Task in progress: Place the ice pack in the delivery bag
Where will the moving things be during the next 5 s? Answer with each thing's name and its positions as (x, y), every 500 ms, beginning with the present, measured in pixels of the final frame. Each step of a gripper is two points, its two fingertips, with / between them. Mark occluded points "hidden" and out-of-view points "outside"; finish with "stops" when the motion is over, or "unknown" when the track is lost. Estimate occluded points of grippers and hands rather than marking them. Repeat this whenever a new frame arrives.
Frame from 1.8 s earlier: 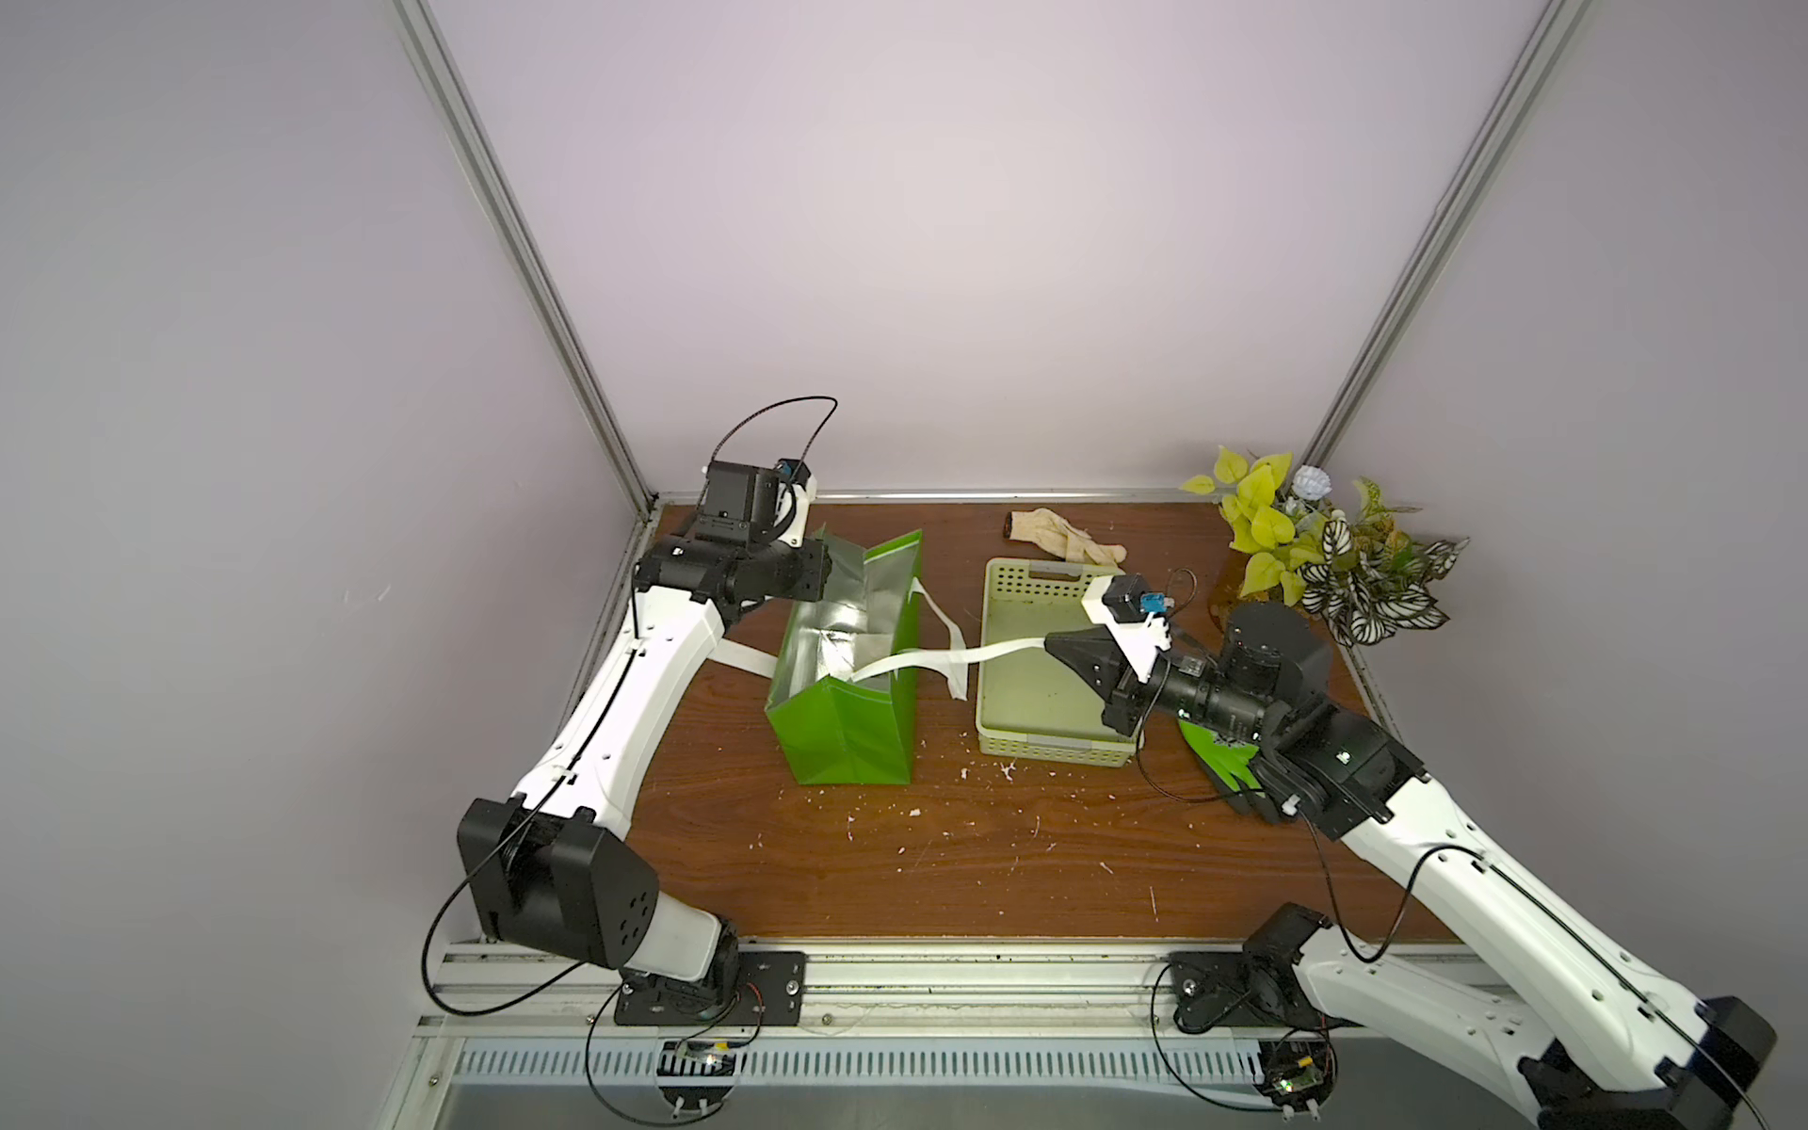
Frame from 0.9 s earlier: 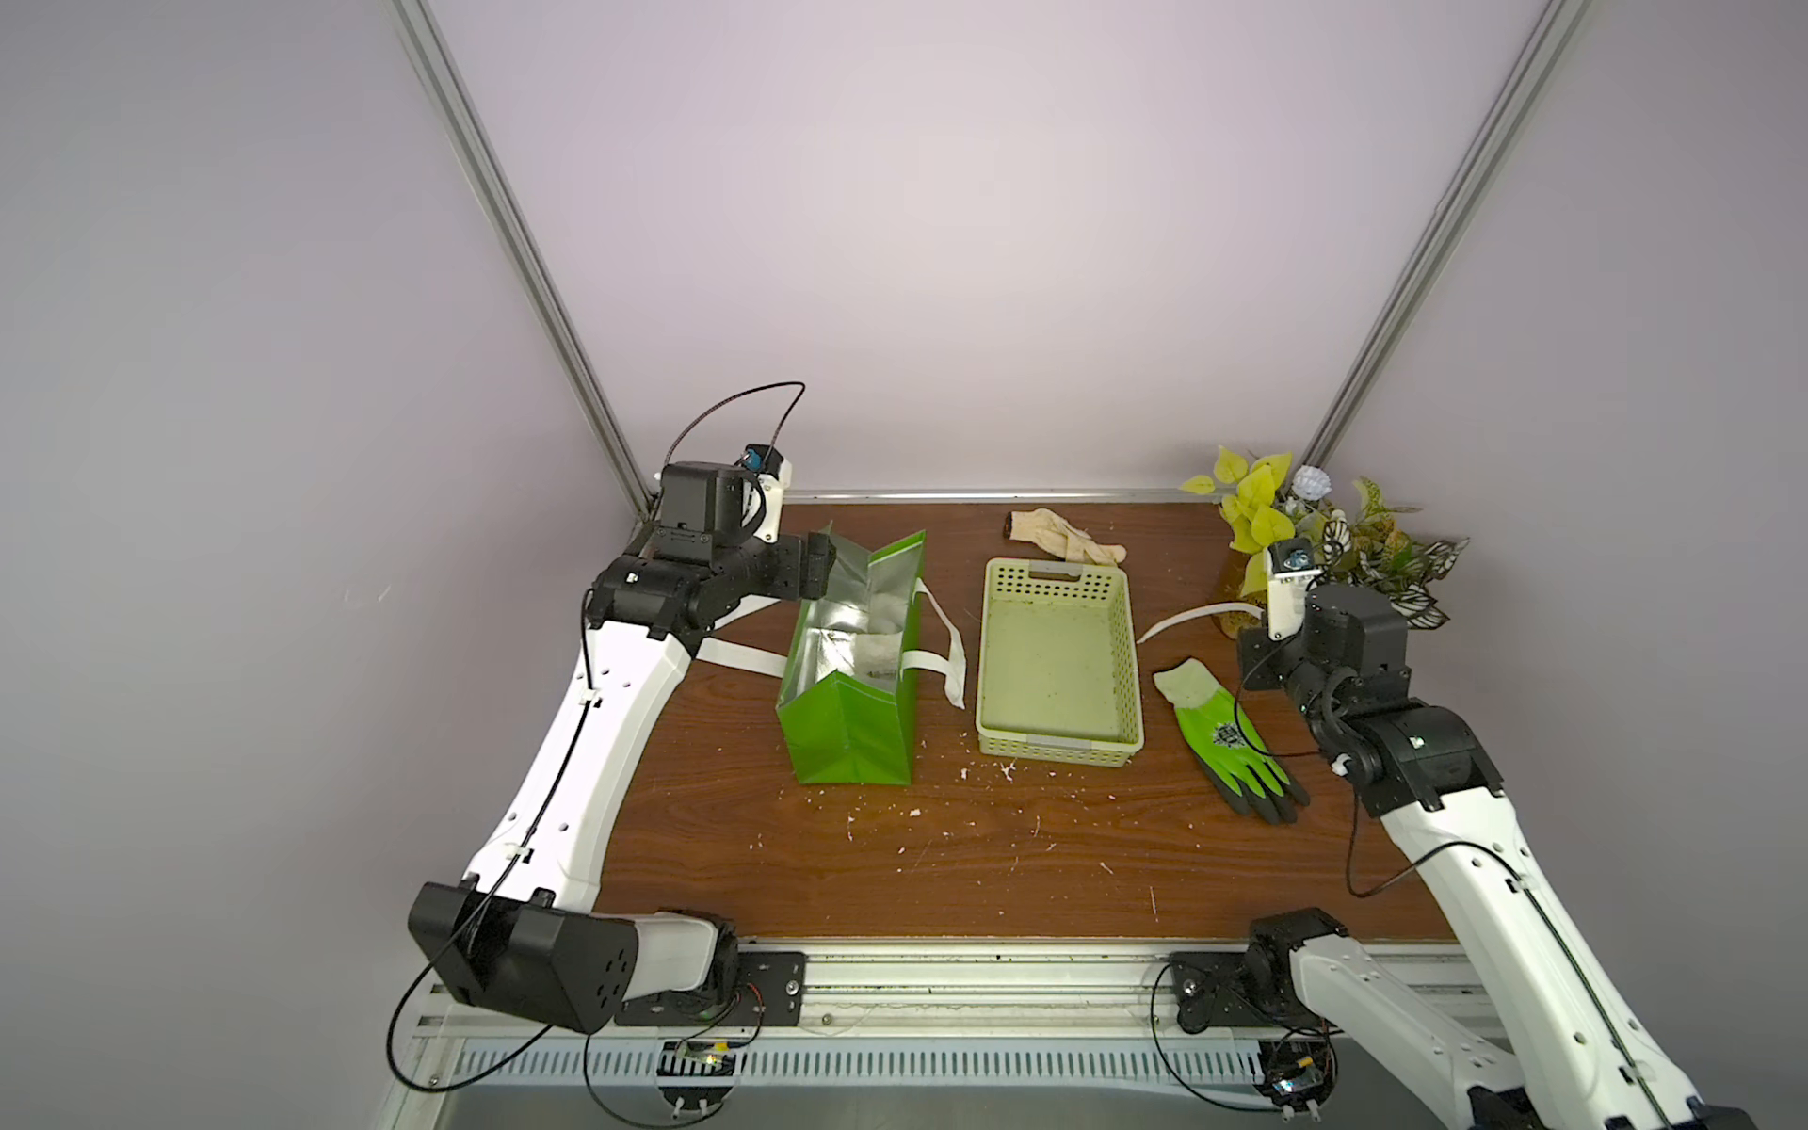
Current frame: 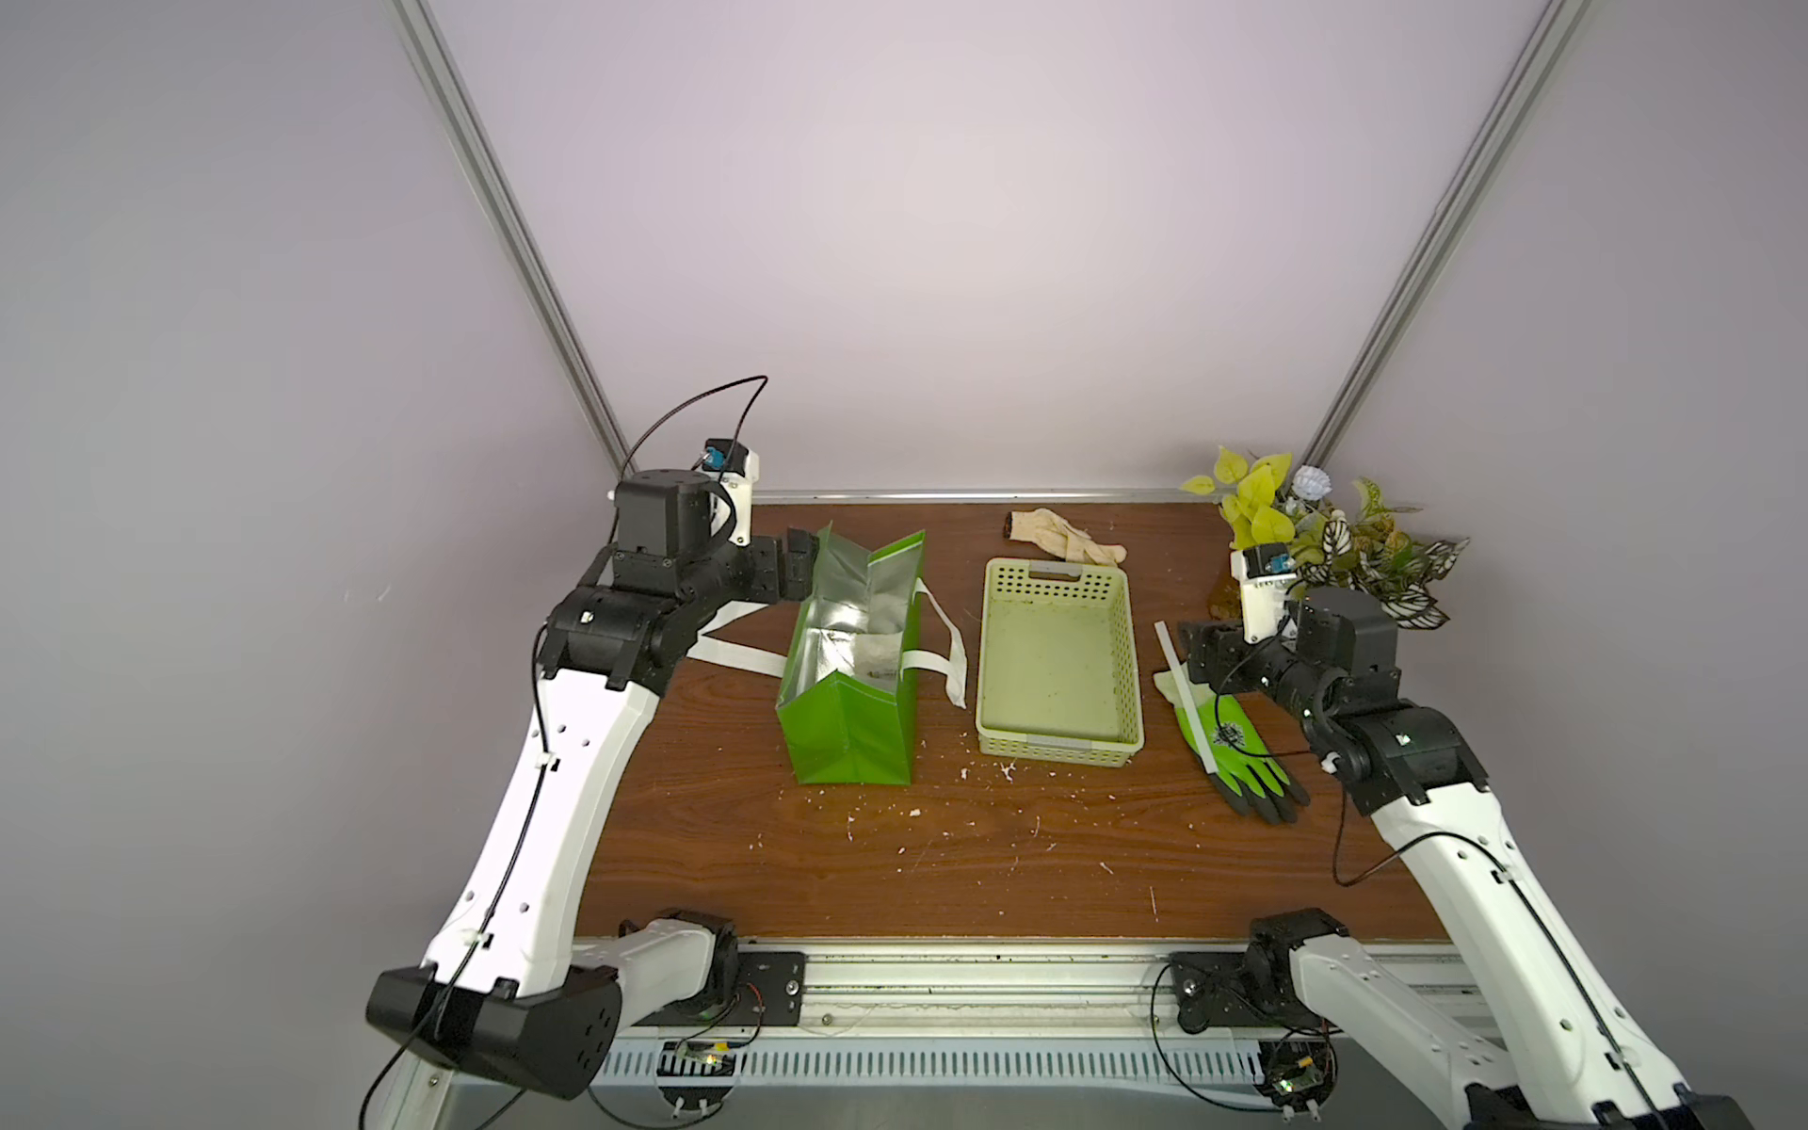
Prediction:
robot's left gripper: (739, 538)/(815, 542) (670, 608)/(742, 595) (710, 657)/(756, 641) (792, 637)/(825, 623) (799, 622)/(831, 608) (802, 619)/(832, 607) (843, 596)/(872, 589) (772, 549)/(830, 545) (775, 540)/(823, 538) (834, 571)/(867, 570) (852, 581)/(880, 580)
robot's right gripper: (1179, 622)/(1236, 616) (992, 635)/(1030, 606) (942, 644)/(967, 611) (919, 677)/(924, 666) (948, 645)/(975, 609) (934, 608)/(934, 608) (927, 659)/(927, 659) (953, 662)/(974, 628) (996, 671)/(1019, 604) (956, 652)/(968, 583) (938, 638)/(945, 572)

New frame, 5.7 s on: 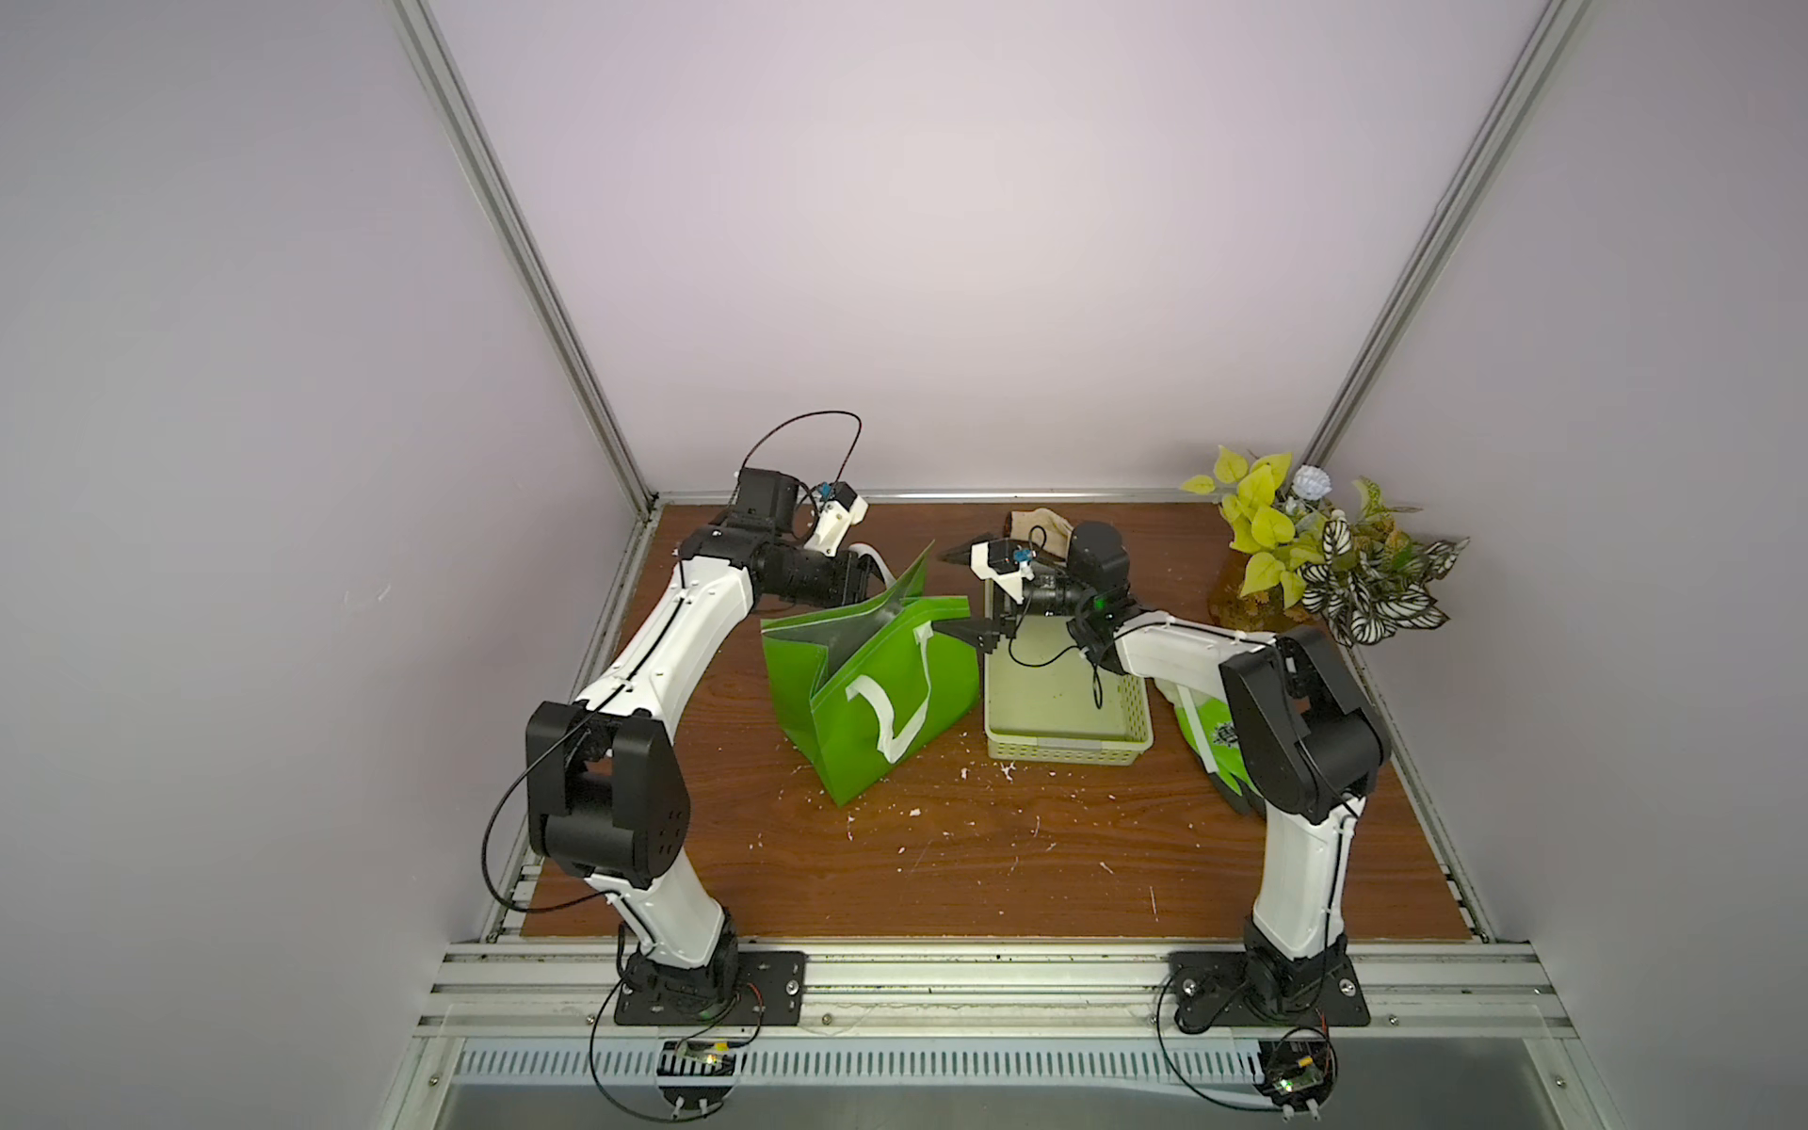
robot's left gripper: (870, 589)/(897, 590) (875, 590)/(901, 591) (874, 589)/(902, 591) (853, 570)/(892, 574) (748, 569)/(820, 583) (735, 566)/(808, 573) (759, 580)/(826, 581) (748, 564)/(815, 572) (767, 546)/(833, 555) stops
robot's right gripper: (935, 624)/(940, 559) (919, 619)/(917, 557) (918, 606)/(916, 582) (918, 599)/(918, 599) (928, 589)/(928, 589) (935, 590)/(935, 590) (940, 580)/(940, 580) (937, 576)/(937, 574) (952, 600)/(956, 546) (937, 533)/(943, 466) (841, 583)/(838, 541)

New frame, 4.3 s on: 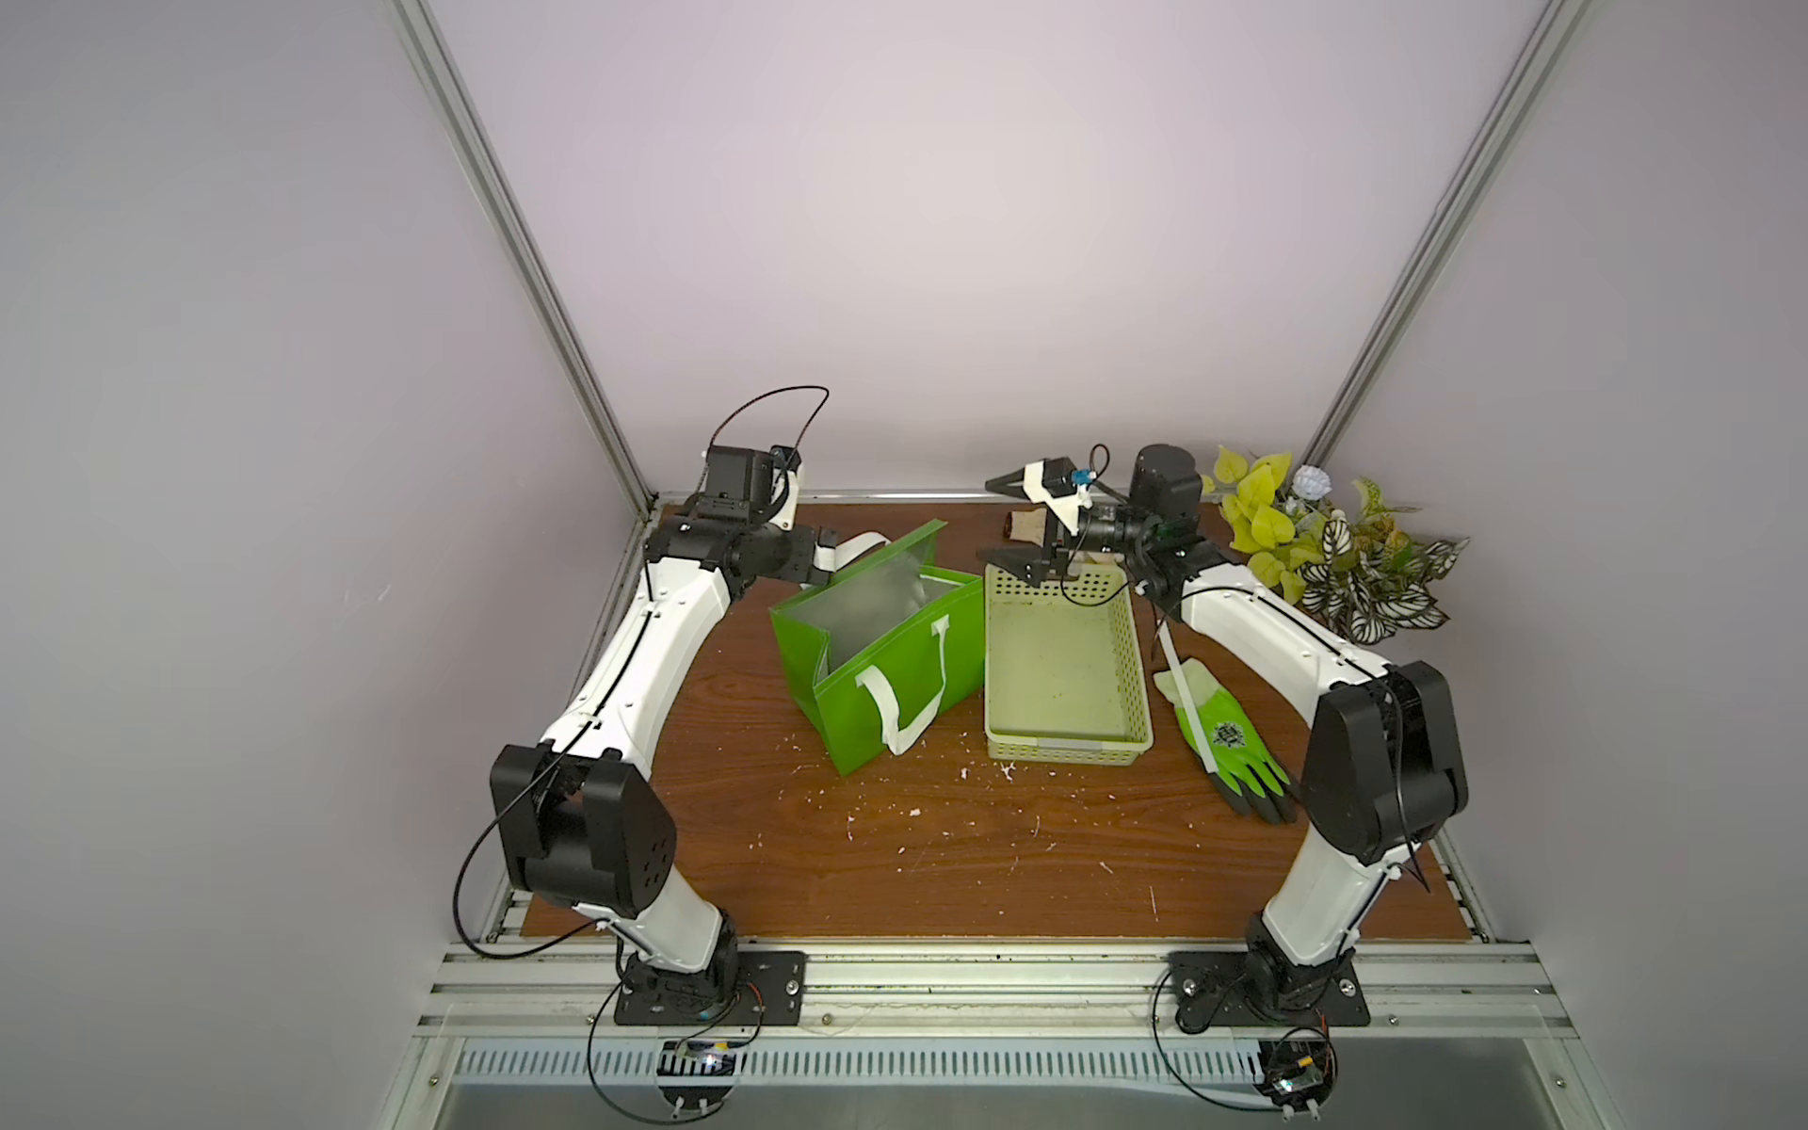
robot's left gripper: (767, 542)/(834, 552) (773, 542)/(840, 553) (771, 542)/(839, 551) (775, 538)/(843, 547) (775, 539)/(843, 547) (769, 539)/(838, 546) (767, 540)/(836, 545) (766, 542)/(835, 545) (765, 572)/(833, 581) (745, 566)/(815, 574) (718, 545)/(792, 545)
robot's right gripper: (977, 553)/(985, 490) (849, 579)/(845, 531) (857, 557)/(857, 513) (868, 538)/(868, 488) (855, 587)/(847, 536) (872, 585)/(863, 530) (845, 585)/(838, 537) (837, 575)/(837, 571) (846, 537)/(846, 537) (847, 515)/(847, 515) (903, 512)/(921, 464)

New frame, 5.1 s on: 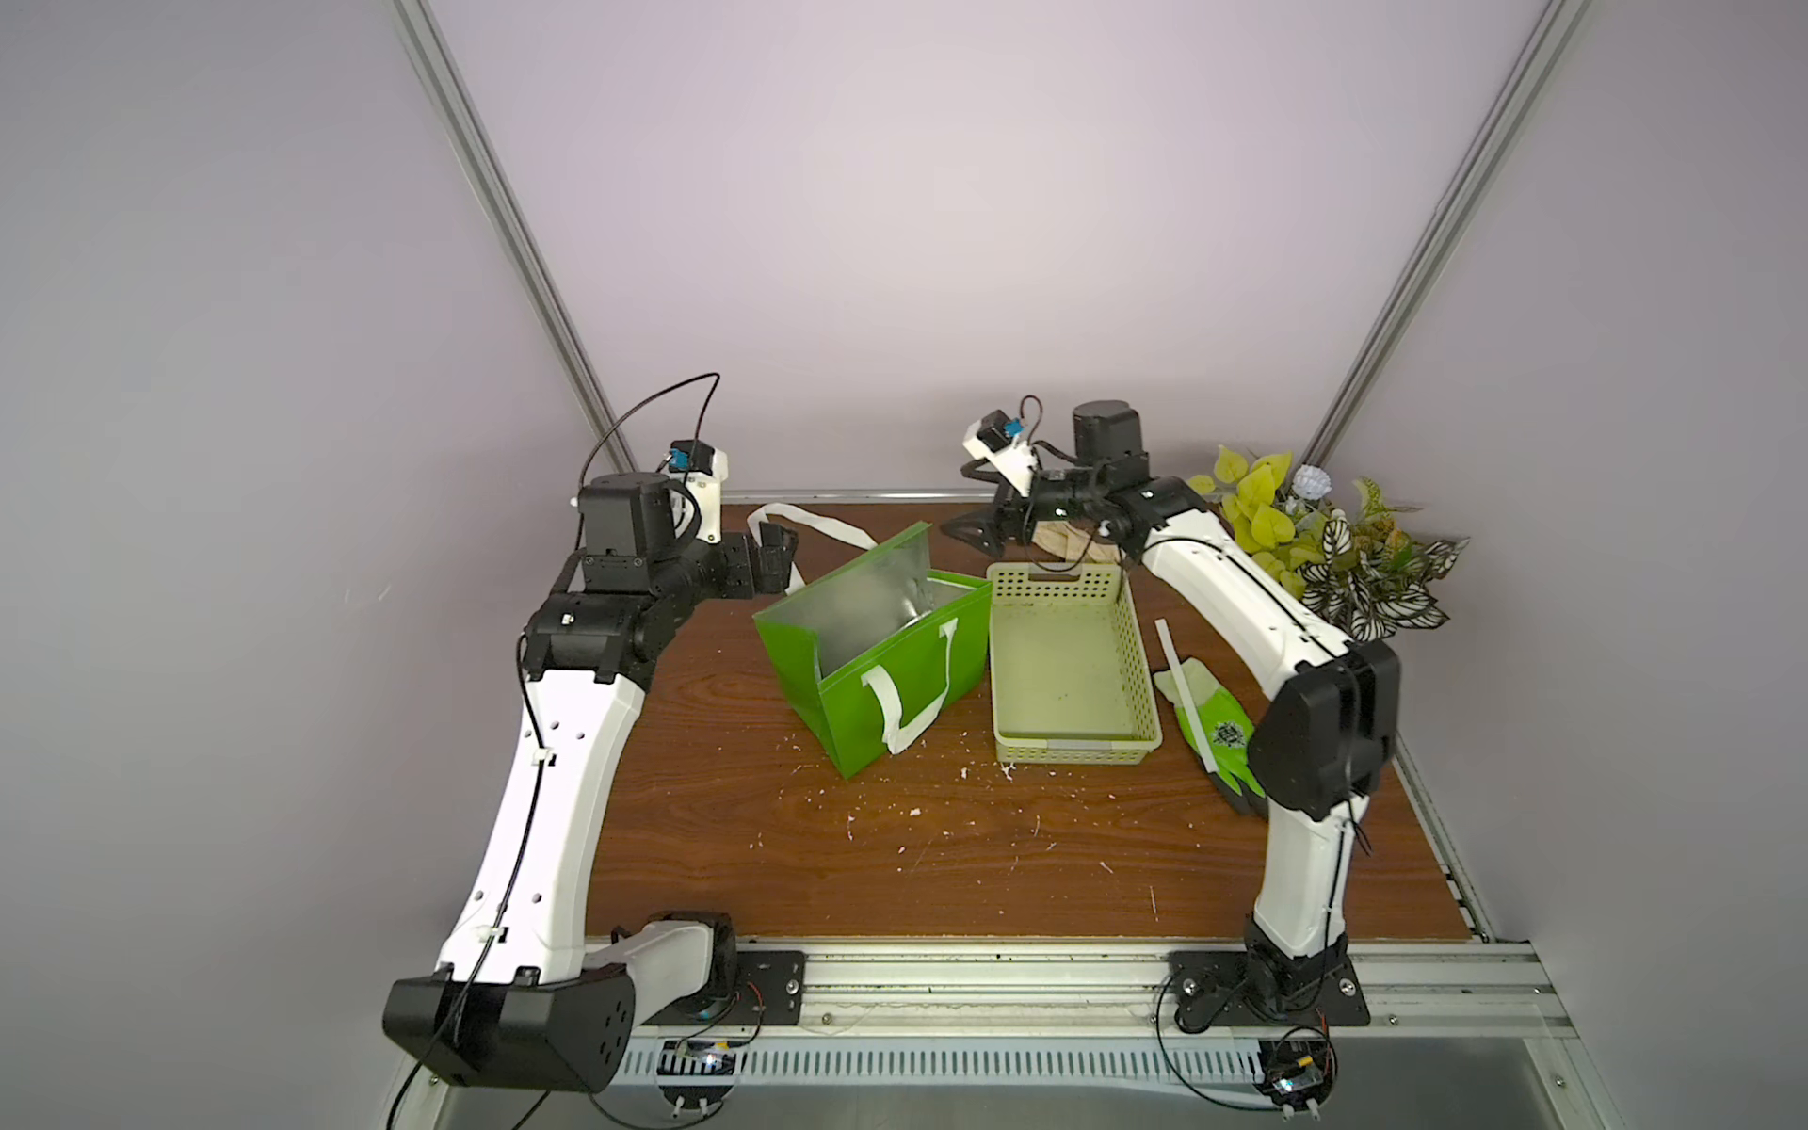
robot's left gripper: (723, 538)/(795, 536) (797, 504)/(854, 514) (829, 535)/(881, 543) (872, 573)/(917, 583) (903, 582)/(946, 594) (907, 582)/(949, 596) (871, 543)/(917, 556) (719, 553)/(795, 561) (692, 645)/(768, 640) (758, 654)/(822, 672) (762, 644)/(826, 668)
robot's right gripper: (937, 526)/(959, 474) (989, 629)/(1006, 565) (980, 632)/(997, 571) (963, 617)/(976, 556) (950, 606)/(960, 547) (936, 598)/(936, 558) (936, 583)/(936, 583) (941, 580)/(941, 580) stops

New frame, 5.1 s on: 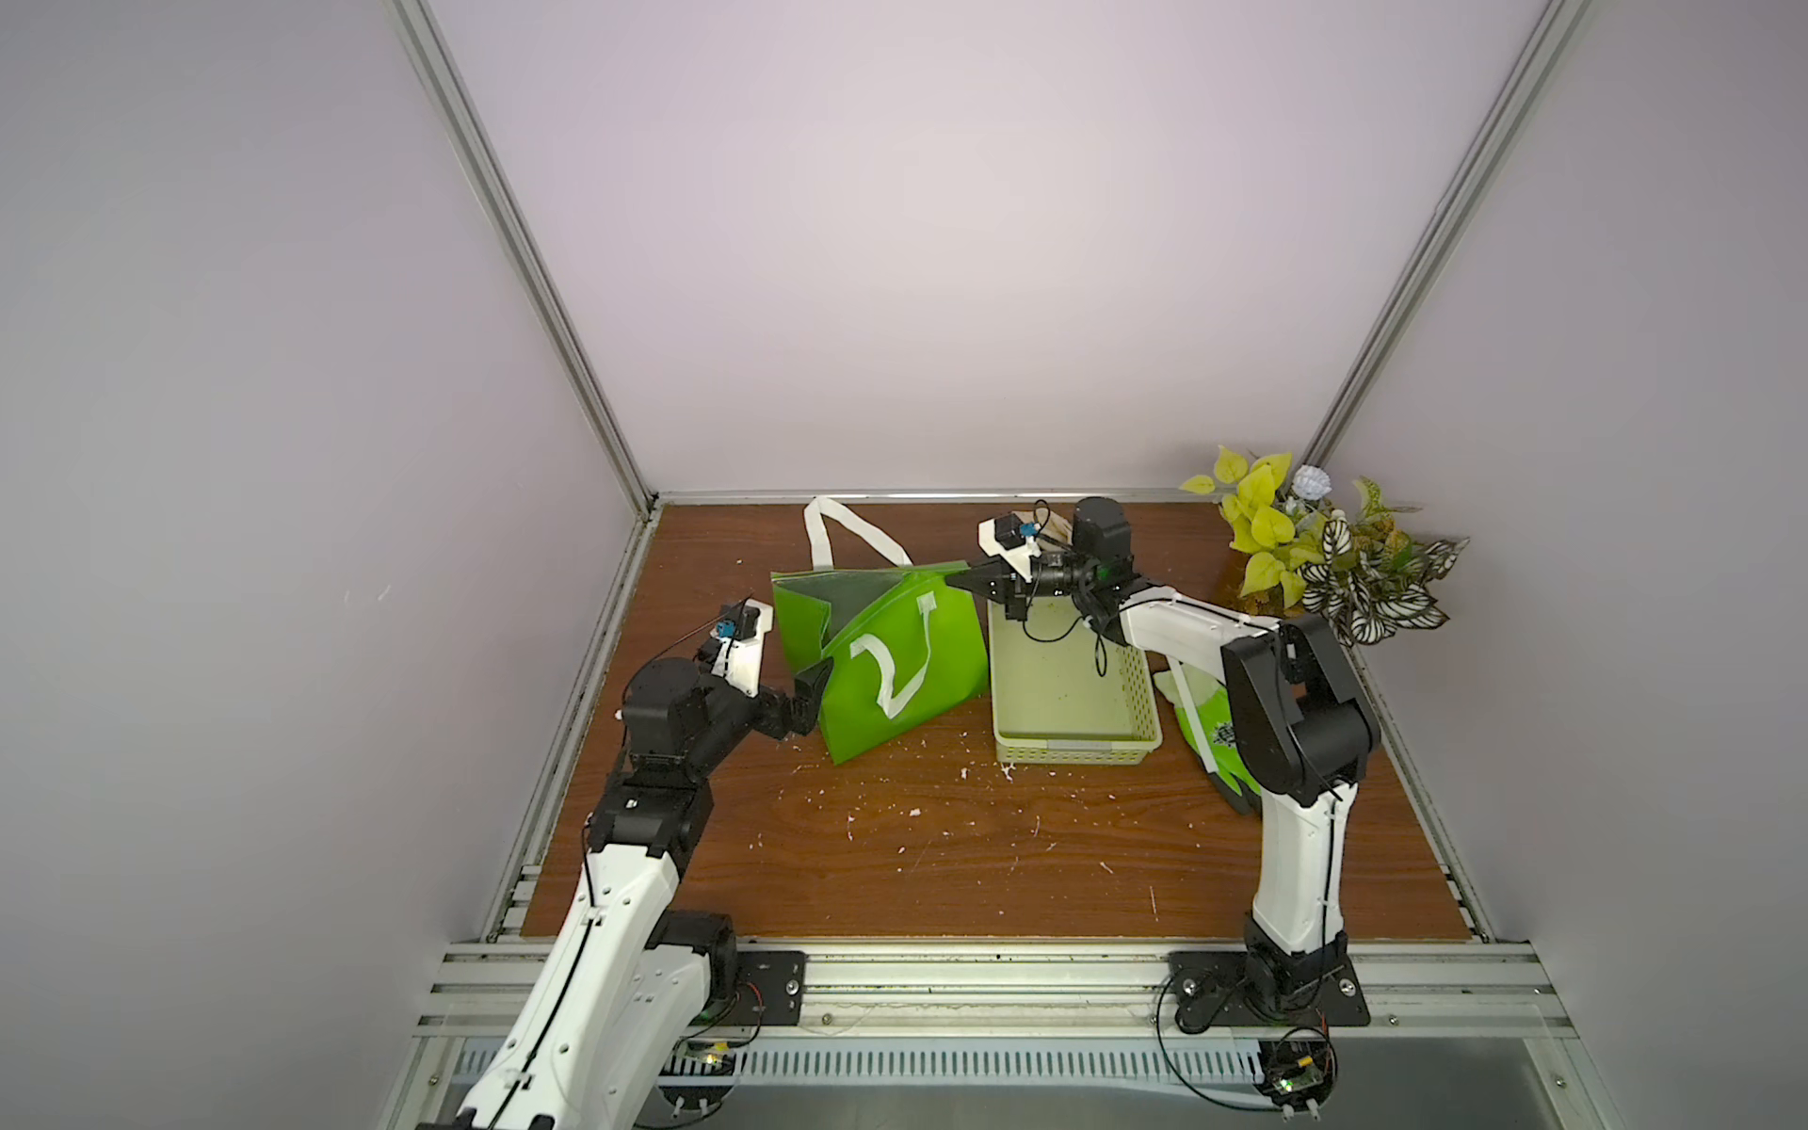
robot's left gripper: (765, 638)/(828, 661) (762, 611)/(826, 644) (777, 587)/(832, 627) (771, 563)/(822, 602) (791, 565)/(825, 598) (811, 574)/(820, 586) stops
robot's right gripper: (950, 577)/(950, 577) (952, 577)/(952, 577) (952, 576)/(952, 576) (953, 574)/(953, 574) (953, 574)/(953, 574) (957, 569)/(957, 569) (966, 572)/(967, 553) (962, 528)/(969, 484) (874, 498)/(883, 447) (866, 541)/(875, 490) (867, 558)/(872, 494)

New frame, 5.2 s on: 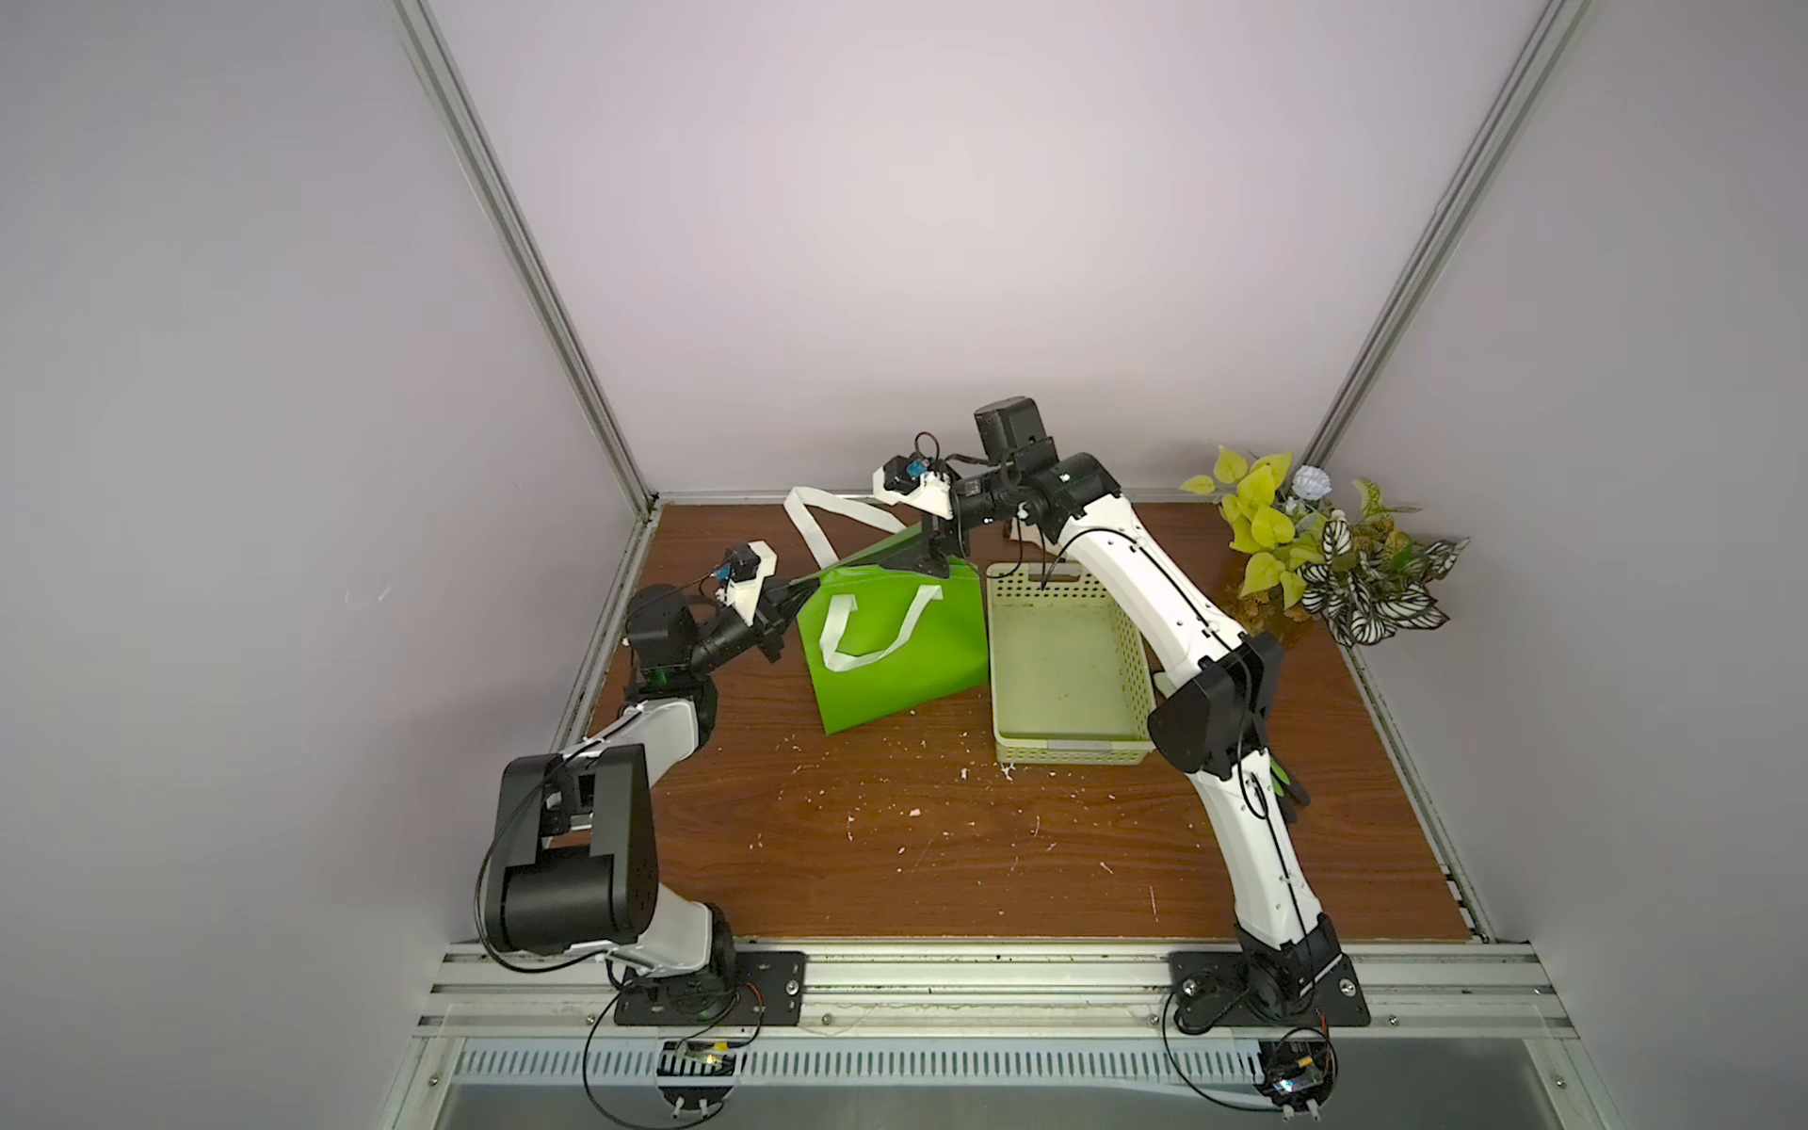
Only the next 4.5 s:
robot's left gripper: (815, 583)/(815, 583) (815, 583)/(815, 583) (815, 583)/(815, 583) (815, 583)/(815, 583) (815, 582)/(815, 583) (815, 582)/(815, 582) (815, 582)/(815, 582) (815, 582)/(815, 583) (789, 562)/(815, 591) (766, 542)/(813, 589)
robot's right gripper: (882, 559)/(883, 491) (949, 553)/(947, 488) (949, 561)/(942, 495) (958, 580)/(950, 514) (951, 563)/(947, 497) (955, 552)/(951, 491) (943, 552)/(939, 517) (937, 544)/(936, 531) stops

